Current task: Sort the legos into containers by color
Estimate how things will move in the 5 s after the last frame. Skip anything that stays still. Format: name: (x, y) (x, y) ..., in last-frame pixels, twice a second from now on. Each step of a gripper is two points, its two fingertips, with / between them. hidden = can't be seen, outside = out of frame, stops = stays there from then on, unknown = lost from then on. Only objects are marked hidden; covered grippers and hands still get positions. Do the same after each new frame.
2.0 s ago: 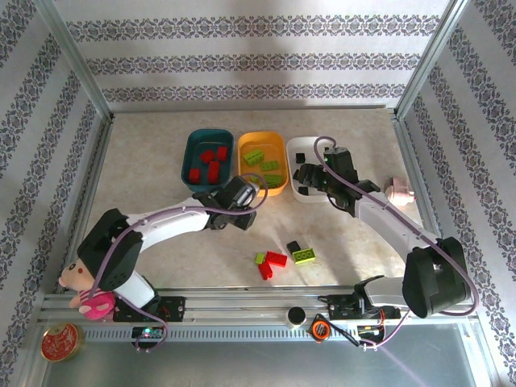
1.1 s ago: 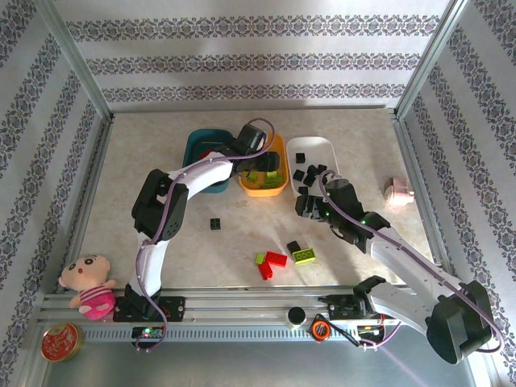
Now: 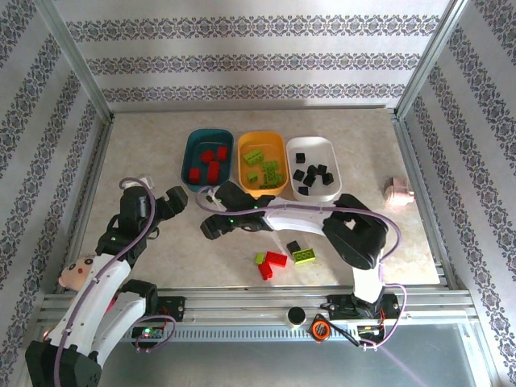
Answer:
small green lego brick: (260, 258) (260, 258) (260, 258) (260, 258) (260, 258) hidden hidden hidden (251, 227) hidden (249, 168)
robot's left gripper: (158, 202)/(181, 192) (158, 207)/(181, 195) (159, 208)/(183, 196) (183, 210)/(205, 202) (222, 224)/(245, 227) (249, 248)/(265, 257) (250, 253)/(264, 261) (252, 259)/(259, 263) (244, 210)/(249, 211) (254, 163)/(261, 162) (243, 162)/(263, 160)
robot's right gripper: (207, 228)/(225, 216) (207, 229)/(222, 219) (214, 226)/(222, 220) (268, 186)/(276, 185) (303, 171)/(321, 176) (297, 176)/(317, 180) (298, 177)/(318, 181) (299, 175)/(319, 179) (295, 185)/(316, 187) (292, 207)/(314, 206) (275, 246)/(295, 237)

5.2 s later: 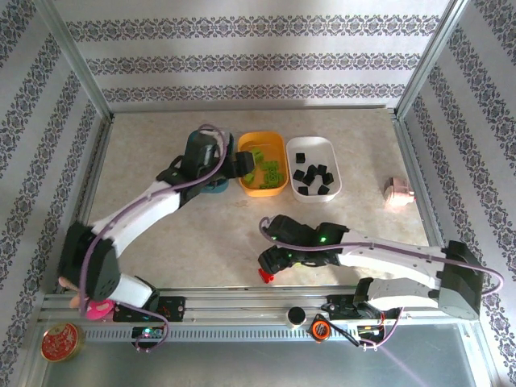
small red lego brick: (266, 274) hidden hidden hidden hidden (200, 181) stops
long red lego brick: hidden hidden hidden (276, 259) (276, 259) (276, 259) (274, 256) (269, 249) (263, 241) (260, 237) hidden
robot's left gripper: (230, 161)/(251, 159) (194, 188)/(220, 186) (184, 190)/(210, 188) (171, 198)/(197, 194) (177, 207)/(202, 202) (189, 214)/(213, 211) (191, 210)/(215, 207) (190, 209)/(214, 207) (189, 208)/(213, 206) (184, 206)/(208, 205) (181, 209)/(206, 207)
robot's right gripper: (265, 262)/(283, 250) (264, 284)/(277, 273) (262, 280)/(270, 273) (232, 214)/(239, 210) (200, 170)/(212, 166) (214, 170)/(234, 164) (264, 239)/(284, 227) (268, 266)/(283, 250) (269, 262)/(275, 255) (236, 200)/(242, 196) (196, 165)/(204, 161)

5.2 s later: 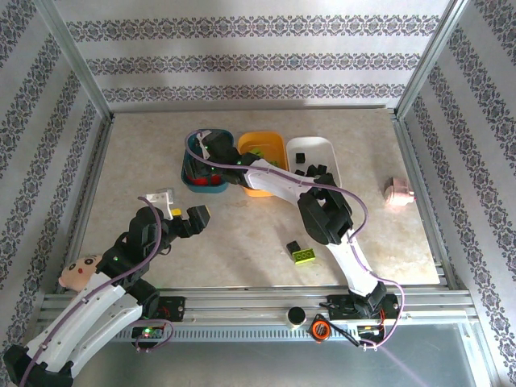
small black lego brick: (293, 248) (293, 248) (293, 248) hidden hidden hidden hidden (299, 183) stops
robot's left gripper: (181, 211)/(206, 208) (183, 212)/(208, 210) (189, 211)/(213, 209) (191, 212)/(215, 210) (191, 212)/(216, 210) (192, 212)/(217, 209) (196, 215)/(220, 212) (199, 217)/(223, 215) (247, 218)/(268, 229) (290, 236)/(301, 257) (303, 251)/(309, 270)
robot's right gripper: (190, 166)/(207, 160) (203, 168)/(223, 161) (271, 229)/(292, 221) (284, 249)/(302, 241) (282, 247)/(290, 243) (280, 210)/(287, 208) (314, 166)/(321, 166) (303, 167)/(322, 171) (309, 166)/(331, 173) (324, 172)/(345, 181) (325, 172)/(346, 182)

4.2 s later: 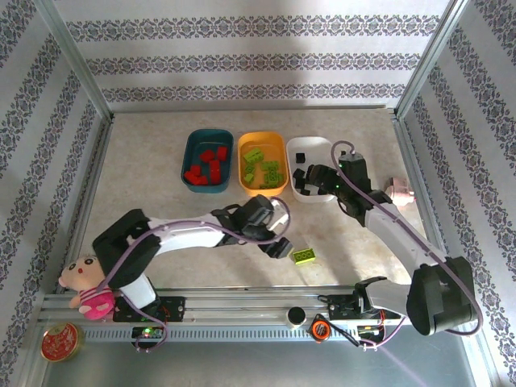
long green lego brick: (304, 256) (304, 258) (304, 259) (298, 258) (291, 230) (284, 203) (277, 175) stops
robot's left gripper: (272, 228)/(289, 247) (300, 245)/(309, 267) (303, 250)/(307, 265) (297, 252)/(300, 259) (261, 187)/(268, 191) (263, 157)/(272, 159) (246, 156)/(271, 158) (180, 175)/(209, 173) (134, 175)/(163, 170) (151, 186)/(179, 186) (146, 182)/(174, 180)
robot's right gripper: (317, 172)/(338, 180) (324, 173)/(345, 183) (326, 171)/(346, 182) (328, 171)/(348, 182) (325, 177)/(345, 187) (317, 189)/(338, 198) (318, 186)/(342, 196) (316, 188)/(340, 196) (320, 187)/(345, 196) (334, 185)/(361, 196) (347, 182)/(377, 187)

